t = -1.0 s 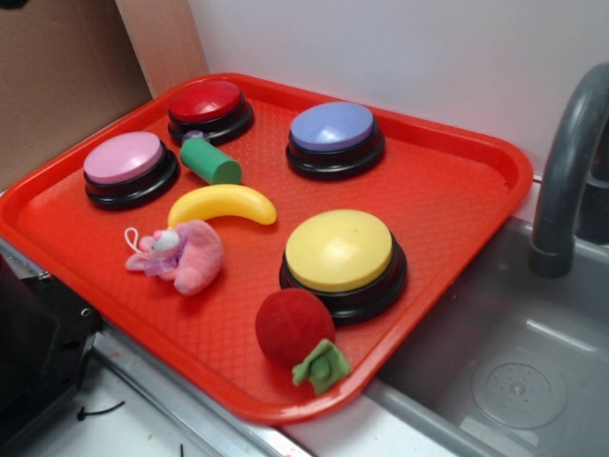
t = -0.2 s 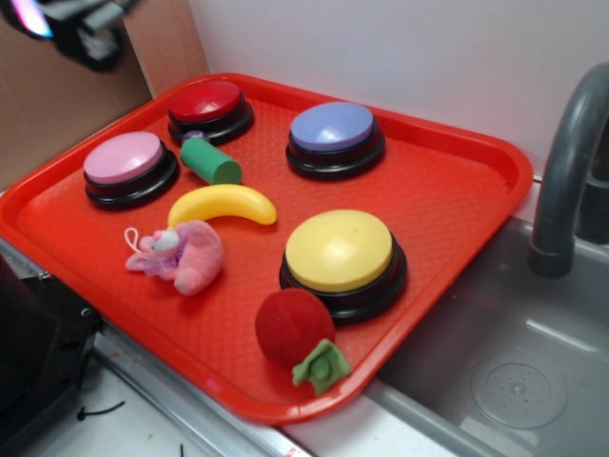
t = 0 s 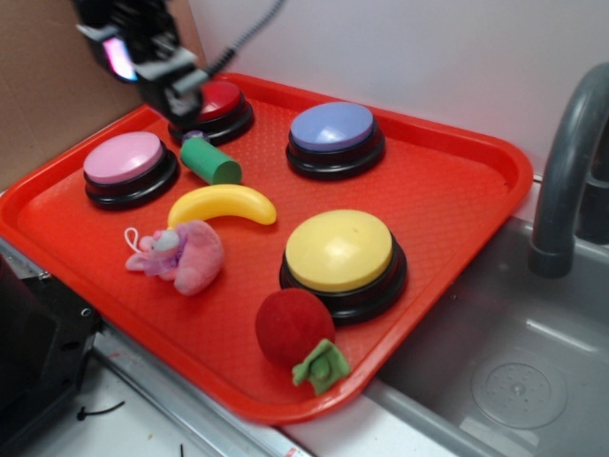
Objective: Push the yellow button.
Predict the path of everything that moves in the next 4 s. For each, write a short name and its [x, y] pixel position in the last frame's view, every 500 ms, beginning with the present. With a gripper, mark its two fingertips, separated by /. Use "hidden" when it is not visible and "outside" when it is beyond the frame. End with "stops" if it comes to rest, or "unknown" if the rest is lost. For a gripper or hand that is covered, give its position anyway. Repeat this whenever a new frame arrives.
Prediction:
robot's right gripper: [147, 88]/[191, 117] [267, 153]/[301, 191] [314, 212]/[341, 266] [323, 212]/[349, 268] [302, 156]/[324, 207] [270, 123]/[296, 168] [238, 96]/[266, 137] [191, 70]/[224, 105] [147, 62]/[184, 94]

